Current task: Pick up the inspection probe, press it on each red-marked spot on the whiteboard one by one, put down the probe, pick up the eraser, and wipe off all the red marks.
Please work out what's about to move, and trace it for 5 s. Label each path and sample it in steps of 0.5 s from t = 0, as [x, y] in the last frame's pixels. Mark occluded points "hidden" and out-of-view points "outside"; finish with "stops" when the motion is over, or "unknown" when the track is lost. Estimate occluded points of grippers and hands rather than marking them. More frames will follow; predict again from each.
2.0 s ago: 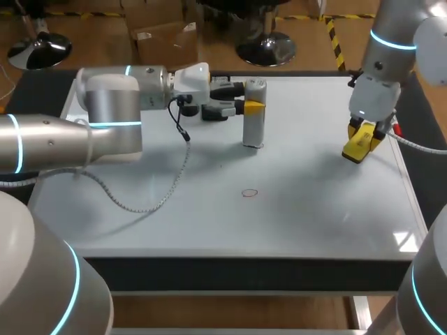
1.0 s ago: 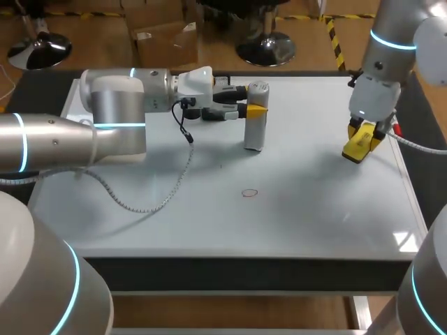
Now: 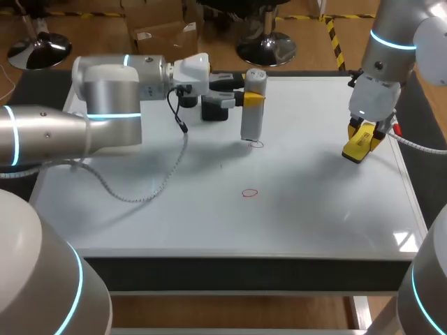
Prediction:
silver inspection probe: [254, 105] [256, 81] [259, 56] [261, 38] [262, 34] [262, 32] [262, 32] [262, 32] [262, 32] hidden hidden
yellow whiteboard eraser: [360, 142] [360, 142] [360, 142] [360, 142] [360, 142] [360, 142] [341, 141] [306, 137] [266, 134] [240, 137] [241, 140]
robot's left gripper: [258, 87] [256, 55] [264, 32] [266, 19] stops
robot's right gripper: [364, 142] [364, 142] [363, 142] [364, 142] [364, 142] [364, 142] [359, 142] [307, 137] [264, 131] [242, 137] [242, 140]

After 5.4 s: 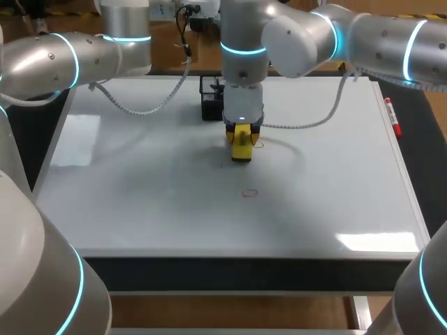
silver inspection probe: hidden hidden hidden [262, 32] [262, 32] [262, 32] [262, 32] [262, 32] [262, 33] [259, 39] [252, 58]
yellow whiteboard eraser: [242, 142] [246, 143] [259, 145] [276, 147] [297, 141] [327, 145] [353, 154] [357, 154] stops
robot's left gripper: [266, 16] [266, 16] [266, 16] [266, 16] [266, 16] [266, 16] [266, 16] [266, 16] [267, 16] [263, 20] [257, 37]
robot's right gripper: [244, 141] [246, 143] [262, 146] [276, 146] [300, 139] [331, 144] [356, 154] stops

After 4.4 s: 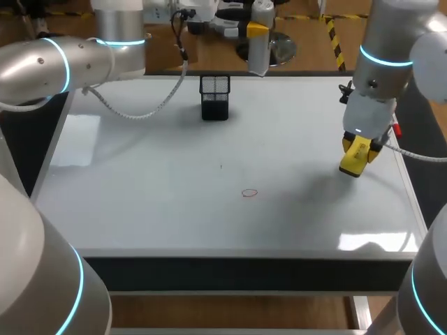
silver inspection probe: [261, 36] [254, 52] [247, 82] [242, 111] [246, 130] [248, 142] [248, 149] [249, 156] stops
robot's left gripper: [265, 19] [259, 32] [252, 64] [247, 92] [249, 113] [255, 125] [252, 133] [252, 137] [252, 142] [252, 143] [255, 140]

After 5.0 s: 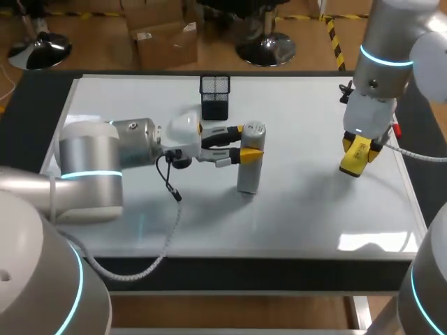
silver inspection probe: [251, 158] [232, 140] [213, 122] [194, 107] [176, 102] [163, 99] stops
yellow whiteboard eraser: [357, 154] [357, 154] [357, 154] [357, 154] [357, 154] [354, 156] [338, 162] [322, 168] [279, 183] [243, 190] [230, 191]
robot's left gripper: [255, 140] [244, 118] [222, 97] [195, 89] [177, 84] [164, 81] stops
robot's right gripper: [360, 154] [360, 154] [360, 154] [360, 154] [360, 154] [360, 154] [360, 154] [324, 167] [278, 181] [242, 190] [229, 190]

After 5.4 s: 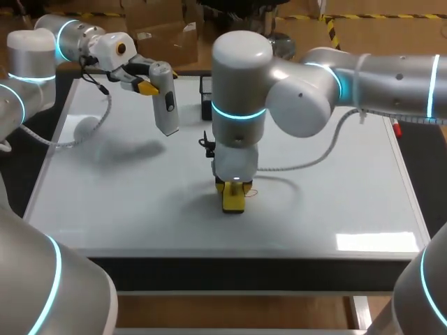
yellow whiteboard eraser: [233, 191] [247, 191] [260, 191] [272, 189] [278, 179] [282, 174] [284, 158] [284, 140] [279, 125] [275, 109] [271, 108]
robot's right gripper: [234, 190] [242, 190] [259, 191] [275, 191] [281, 179] [284, 173] [285, 168] [287, 136] [282, 120] [275, 108] [265, 106]

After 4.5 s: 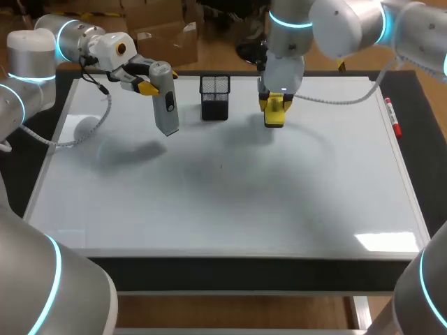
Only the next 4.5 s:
silver inspection probe: [164, 98] [164, 98] [164, 98] [164, 98] [164, 98] [164, 98] [164, 98] [165, 98] [168, 91] [175, 70]
robot's left gripper: [165, 81] [165, 81] [165, 81] [165, 81] [165, 81] [165, 81] [165, 81] [165, 81] [170, 74] [174, 49]
robot's right gripper: [275, 108] [265, 106] [268, 106] [274, 106] [289, 100] [306, 90] [318, 80] [321, 83] stops

